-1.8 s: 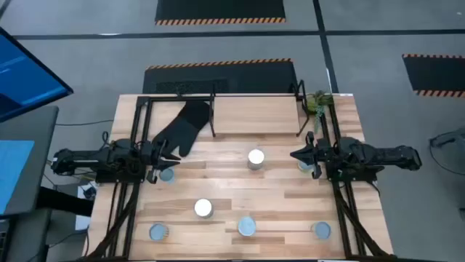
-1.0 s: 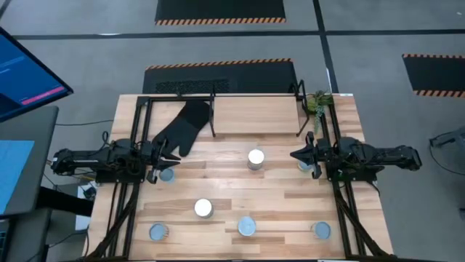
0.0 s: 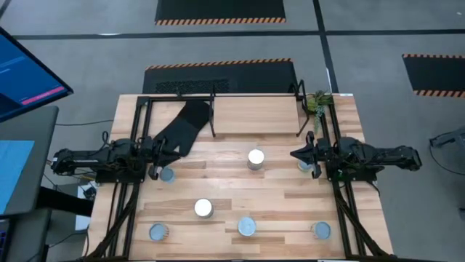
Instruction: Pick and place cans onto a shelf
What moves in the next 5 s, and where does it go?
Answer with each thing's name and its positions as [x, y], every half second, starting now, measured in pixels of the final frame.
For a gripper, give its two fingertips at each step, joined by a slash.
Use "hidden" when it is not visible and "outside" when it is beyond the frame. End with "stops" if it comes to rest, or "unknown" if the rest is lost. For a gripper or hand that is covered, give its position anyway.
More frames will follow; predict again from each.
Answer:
short can with green label: [305, 164] [305, 164] [305, 164] [305, 164] [305, 164] [305, 164] [305, 164] [298, 157] hidden hidden [284, 104]
robot's left gripper: [181, 154]/[180, 156] [181, 143]/[181, 145] [178, 136]/[178, 137] stops
robot's right gripper: [290, 155]/[290, 153] [296, 147]/[296, 146] [311, 132]/[311, 131] [299, 144]/[299, 143] [310, 155]/[312, 152] [307, 159]/[312, 153] [307, 162]/[312, 157] [299, 157]/[300, 157] [280, 124]/[280, 124] [278, 96]/[278, 96] [287, 99]/[287, 99]

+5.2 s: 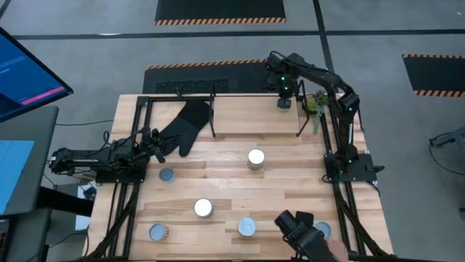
short can with pink label: [321, 231] [321, 231] [321, 231] [321, 231] [321, 231] [321, 231] hidden hidden hidden [270, 159] [270, 134]
robot's right gripper: [286, 100]/[286, 100] [285, 101]/[285, 98] [281, 100]/[283, 97] [264, 121]/[267, 119] [276, 172]/[280, 168] [311, 226]/[315, 223] [315, 241]/[325, 236] [314, 240]/[324, 236] [305, 216]/[305, 216] [277, 151]/[277, 151] [273, 121]/[273, 121]

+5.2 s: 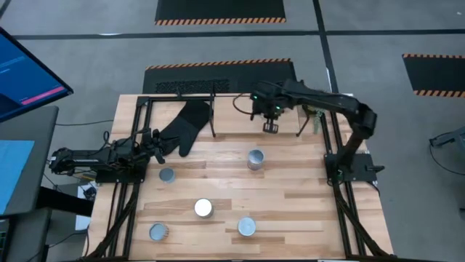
short can with pink label: [270, 122] [268, 110] [267, 109] [265, 109] [264, 108] [264, 108] [264, 106] hidden hidden [264, 106] [264, 106]
robot's right gripper: [267, 115]/[267, 115] [270, 107]/[270, 107] [266, 108]/[266, 107] [265, 109]/[265, 107] [265, 110]/[265, 106] [265, 121]/[266, 117] [265, 118]/[266, 114] [271, 122]/[272, 118] [261, 140]/[263, 136] [256, 148]/[257, 144] [259, 153]/[260, 148]

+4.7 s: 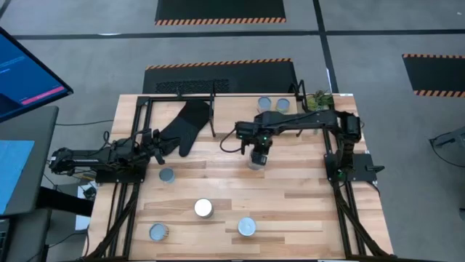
tall can with yellowish label: [256, 159] [253, 159] [242, 145] [238, 131] [238, 118] [238, 111] [238, 112] [236, 110] [234, 106] stops
robot's right gripper: [261, 152]/[262, 148] [257, 153]/[258, 149] [247, 146]/[247, 146] [244, 106]/[244, 106] [243, 99]/[243, 99] [242, 103]/[242, 102] [246, 104]/[248, 101] [246, 124]/[248, 121] [238, 112]/[239, 110] [241, 106]/[243, 103] [248, 89]/[250, 87]

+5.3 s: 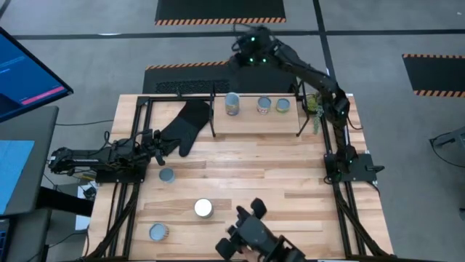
robot's left gripper: [181, 140]/[181, 141] [181, 140]/[181, 141] [181, 140]/[181, 141] [181, 140]/[181, 141] [181, 140]/[181, 141] [181, 140]/[181, 141] [181, 141]/[181, 142] [181, 141]/[181, 142] [181, 141]/[181, 142] [184, 145]/[184, 147] [196, 170]/[196, 172]
robot's right gripper: [230, 58]/[232, 57] [225, 70]/[227, 69] [245, 88]/[247, 86] [240, 104]/[242, 102] [235, 101]/[237, 99] [237, 102]/[239, 100] [235, 100]/[237, 98] [237, 103]/[239, 101] [250, 135]/[251, 133] [254, 155]/[255, 152] [259, 140]/[262, 137]

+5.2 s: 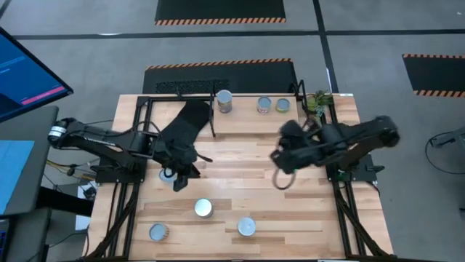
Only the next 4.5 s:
tall can with silver lid: [203, 208] [203, 208] [203, 208] [204, 209] [204, 209] [212, 204] [227, 162] [229, 142] [227, 129] [224, 121]
robot's left gripper: [200, 174]/[200, 176] [201, 188]/[202, 191] [200, 195]/[202, 202] [198, 196]/[200, 203] [199, 198]/[200, 203] [207, 196]/[207, 196] [225, 152]/[225, 152] [225, 123]/[225, 123] [228, 114]/[228, 114] [222, 111]/[222, 111]
robot's right gripper: [280, 136]/[283, 133] [290, 145]/[292, 143] [292, 145]/[295, 143] stops

